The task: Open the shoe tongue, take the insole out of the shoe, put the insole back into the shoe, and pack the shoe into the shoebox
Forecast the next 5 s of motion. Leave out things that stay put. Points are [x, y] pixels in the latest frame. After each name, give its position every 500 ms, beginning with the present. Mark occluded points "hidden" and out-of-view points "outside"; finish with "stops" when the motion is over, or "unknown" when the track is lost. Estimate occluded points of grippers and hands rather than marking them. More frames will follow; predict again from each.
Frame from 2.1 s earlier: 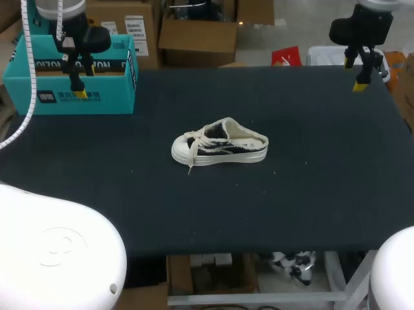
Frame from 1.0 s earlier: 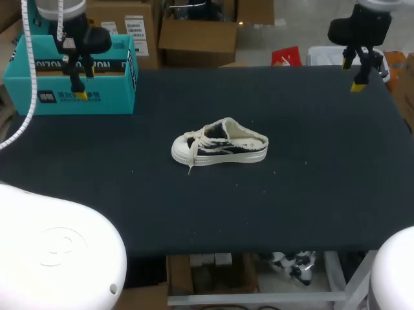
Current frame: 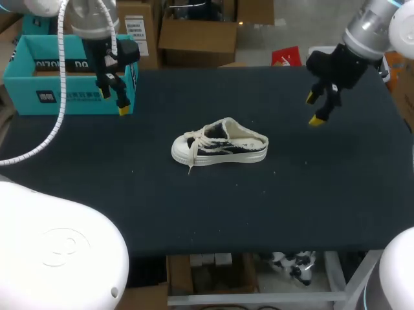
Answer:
robot's left gripper: [115, 100] [124, 101] [147, 111] [157, 112] [172, 119] [177, 124] [178, 125] [180, 125] [185, 124] [207, 117] [218, 122]
robot's right gripper: [313, 109] [307, 112] [280, 133] [269, 140] [272, 142] [264, 142] [259, 145] [255, 148] stops

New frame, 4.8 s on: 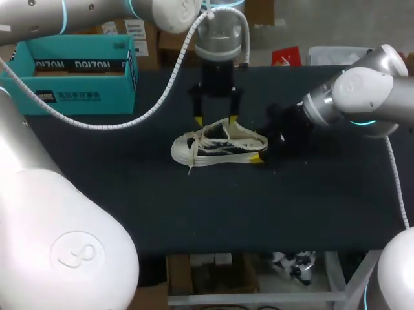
robot's left gripper: [215, 119] [220, 124] [206, 124] [186, 129] [186, 127] [196, 105] [196, 111] [205, 107] [214, 110] [219, 123] [224, 135]

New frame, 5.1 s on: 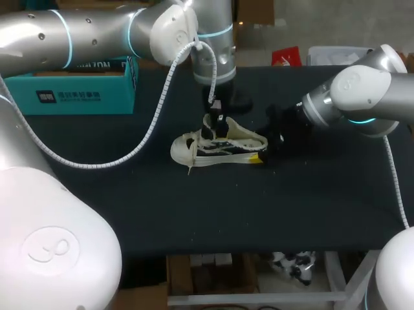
robot's left gripper: [224, 138] [224, 148] [227, 153] [227, 155] [228, 153] [228, 151] [226, 148] [224, 143] [225, 143] [229, 134] [231, 130]

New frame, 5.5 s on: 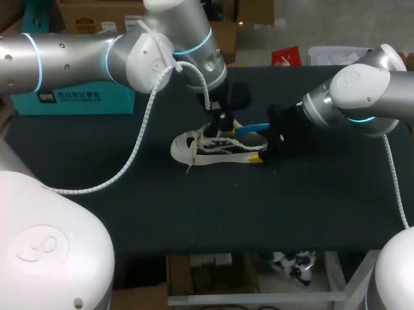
blue and white insole: [225, 137] [227, 138] [229, 139] [230, 138] [232, 134] [239, 125] [249, 112] [243, 99] [216, 96] [187, 98] [168, 107]
robot's left gripper: [232, 127] [236, 128] [242, 134] [248, 133] [249, 129] [248, 115] [256, 100] [249, 85] [215, 82] [186, 80] [176, 90]
robot's right gripper: [254, 149] [254, 149] [254, 149] [254, 149] [254, 149] [254, 149] [263, 146] [274, 127] [259, 114] [247, 113] [237, 117]

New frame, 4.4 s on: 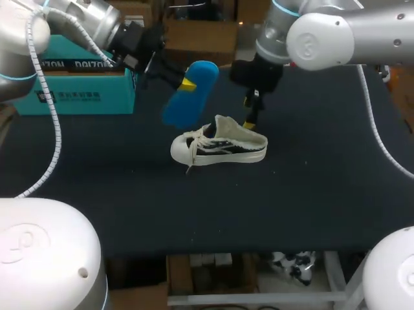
black and white canvas shoe: [219, 145] [219, 145] [219, 145] [219, 145] [222, 140] [226, 141] [227, 146] [229, 152] [232, 156] stops
blue and white insole: [190, 96] [172, 105] [155, 114] [151, 117] [154, 114] [161, 108] [169, 101] [177, 94] [180, 92] [182, 90] [187, 94]
robot's left gripper: [190, 81] [180, 87] [160, 100] [156, 103] [159, 101] [167, 92] [171, 82] [179, 79] [179, 77] [182, 70] [183, 74]
robot's right gripper: [248, 113] [240, 115] [230, 121] [230, 122] [232, 118] [240, 116] [240, 119] [241, 133] [246, 138] [253, 137] [253, 137]

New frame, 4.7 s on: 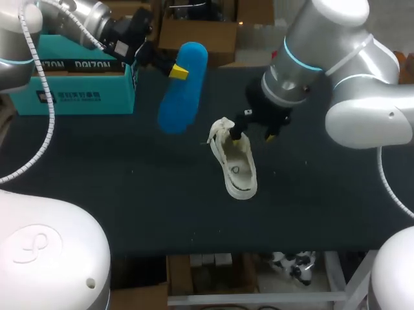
blue and white insole: [183, 90] [189, 97] [194, 100] [198, 100] [201, 99] [205, 94] [209, 90] [215, 99] [225, 122] [238, 138] [243, 142]
robot's left gripper: [183, 70] [184, 78] [189, 81] [191, 82] [193, 80] [196, 76] [200, 68] [204, 84] [217, 113] [233, 134] [237, 138]
robot's right gripper: [253, 137] [260, 140] [271, 142] [268, 141] [272, 144] [266, 145] [268, 150] [264, 152] [260, 151] [256, 154] [253, 154]

